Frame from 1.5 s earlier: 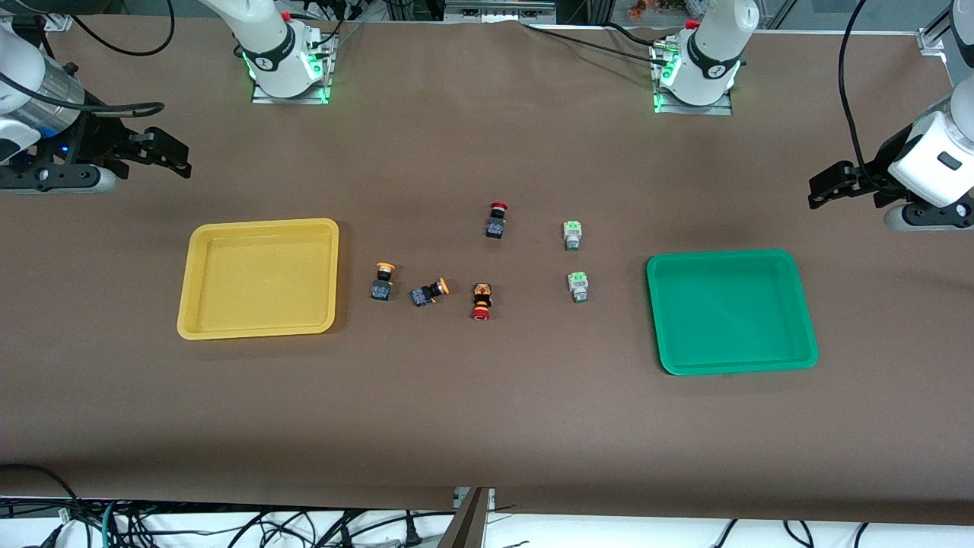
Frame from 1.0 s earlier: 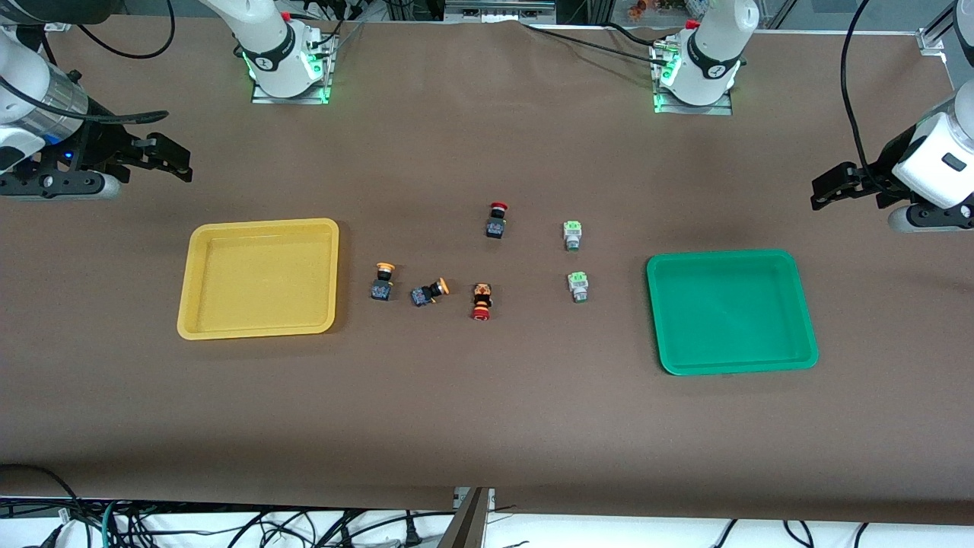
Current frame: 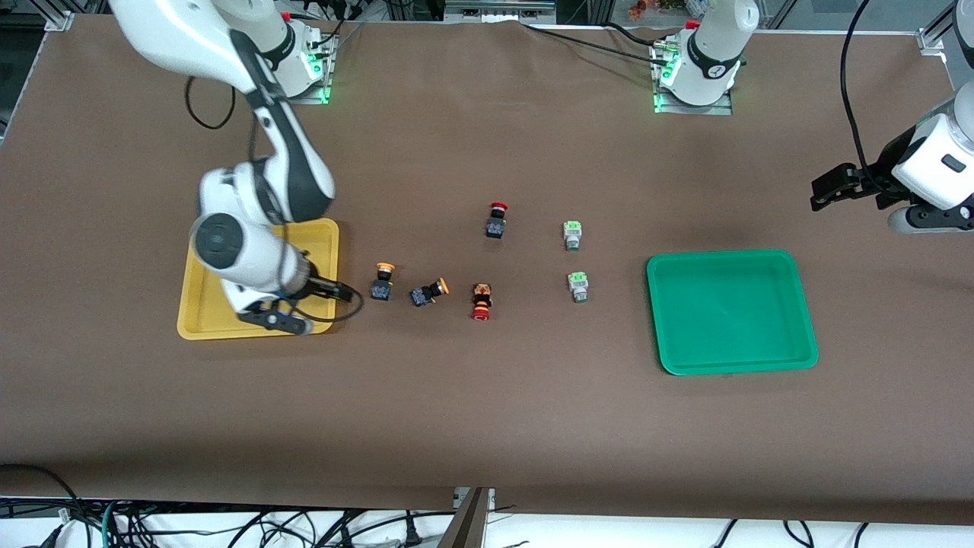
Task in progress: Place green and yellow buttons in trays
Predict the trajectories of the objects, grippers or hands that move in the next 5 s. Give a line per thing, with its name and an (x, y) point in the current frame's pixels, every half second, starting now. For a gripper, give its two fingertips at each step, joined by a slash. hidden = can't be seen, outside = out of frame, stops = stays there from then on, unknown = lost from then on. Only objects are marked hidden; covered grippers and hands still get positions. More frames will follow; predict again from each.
yellow-capped button: (382, 282) (381, 281) (379, 280) (302, 284) hidden hidden hidden (256, 291) hidden hidden (256, 291)
yellow-capped button: (429, 292) (429, 292) (429, 292) (429, 292) (429, 292) (417, 290) (400, 287) (378, 285) (305, 286) stops
robot's left gripper: (813, 205)/(874, 203) (813, 205)/(874, 203) (813, 205)/(874, 203) (811, 205)/(872, 204) (767, 203)/(826, 201) (674, 188)/(731, 189) (584, 190)/(634, 190) (545, 188)/(588, 191) (542, 192)/(583, 194) (543, 202)/(583, 202) (544, 220)/(582, 220)
robot's right gripper: (303, 287)/(343, 296) (360, 288)/(395, 302) (371, 291)/(390, 298) (280, 296)/(298, 298) (281, 289)/(312, 298) (381, 278)/(409, 302) (414, 283)/(435, 306) (360, 291)/(375, 299) (294, 287)/(314, 295) (273, 284)/(314, 294) (195, 210)/(246, 217)

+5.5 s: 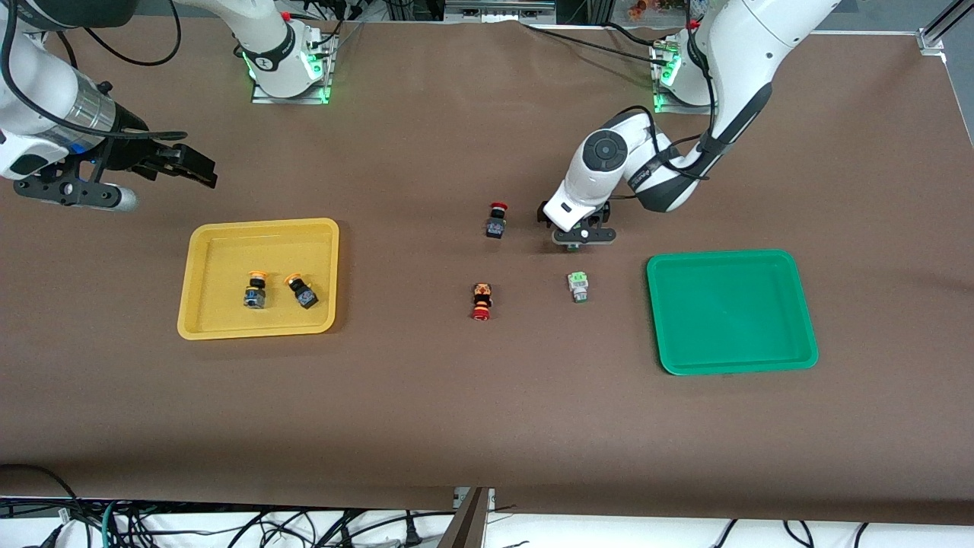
green and grey button: (572, 234) hidden hidden hidden hidden (755, 294) hidden (755, 294) (755, 294) (755, 294) hidden
robot's left gripper: (548, 223)/(585, 223) (564, 234)/(587, 234) (581, 253)/(598, 253) (682, 294)/(700, 295) (742, 292)/(760, 292) (746, 292)/(770, 292) (679, 309)/(720, 312) (591, 305)/(630, 301) (560, 296)/(599, 293) (558, 288)/(579, 285) (595, 298)/(613, 297)
robot's right gripper: (158, 175)/(212, 182) (161, 174)/(216, 179) (140, 179)/(196, 183) (128, 182)/(186, 186) (126, 192)/(183, 196) stops

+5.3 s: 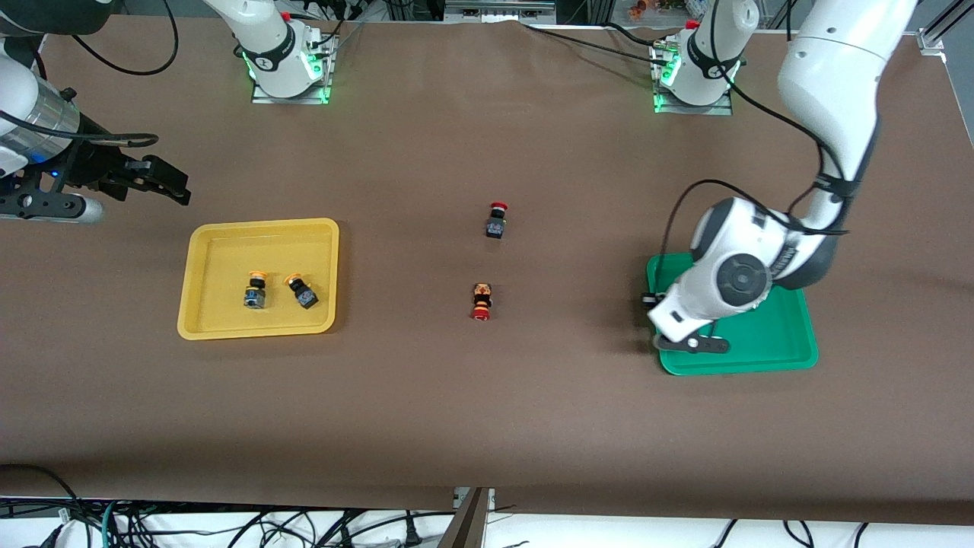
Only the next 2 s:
robot's left gripper: (655, 307)/(673, 309) (685, 297)/(703, 299) (697, 306)/(743, 310) (766, 270)/(821, 270) (828, 208)/(888, 202)

